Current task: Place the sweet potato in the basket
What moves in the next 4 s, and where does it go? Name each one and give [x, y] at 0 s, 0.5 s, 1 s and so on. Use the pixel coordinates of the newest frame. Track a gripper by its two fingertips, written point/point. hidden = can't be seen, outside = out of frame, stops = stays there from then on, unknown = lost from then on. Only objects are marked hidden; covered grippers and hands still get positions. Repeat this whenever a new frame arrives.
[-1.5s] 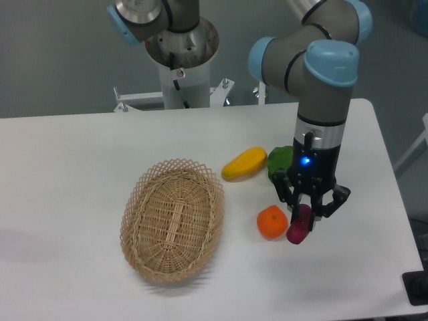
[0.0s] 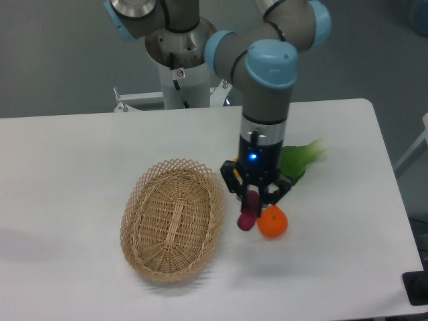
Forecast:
purple sweet potato: [250, 209] [217, 201] [189, 204] [177, 210] [176, 212] stops
gripper: [255, 216]/[247, 214] [221, 204]/[215, 202] [193, 208]/[188, 206] [180, 217]/[175, 214] [182, 218]/[174, 214] [200, 222]/[169, 208] [240, 221]/[205, 211] [303, 194]/[265, 180] [348, 155]/[313, 133]

